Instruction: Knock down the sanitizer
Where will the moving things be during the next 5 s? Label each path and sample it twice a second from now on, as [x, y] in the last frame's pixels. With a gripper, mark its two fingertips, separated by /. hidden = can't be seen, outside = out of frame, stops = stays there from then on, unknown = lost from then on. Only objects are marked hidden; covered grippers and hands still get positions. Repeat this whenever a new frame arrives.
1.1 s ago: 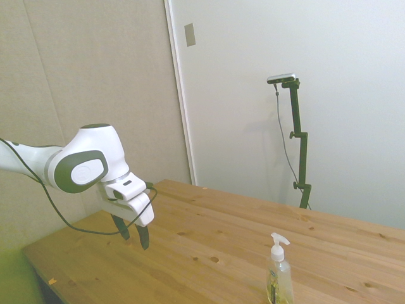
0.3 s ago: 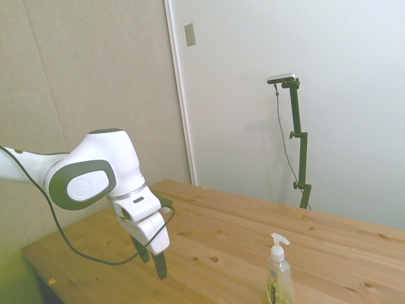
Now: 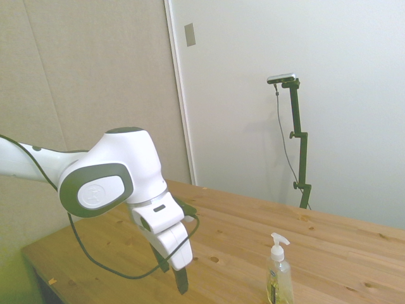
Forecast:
clear sanitizer pump bottle: [280, 279] [280, 279] [280, 279] [280, 279] [290, 278] [301, 278] [311, 277] stops
robot gripper: [165, 272]/[183, 294] [199, 285]/[218, 303] [227, 298]/[240, 303] [245, 303]/[251, 303] [259, 295]/[264, 295] [274, 285]/[278, 287] [289, 276]/[292, 278] [287, 271]/[290, 273] [286, 267]/[289, 268] [264, 256]/[275, 266] [247, 252]/[268, 271]

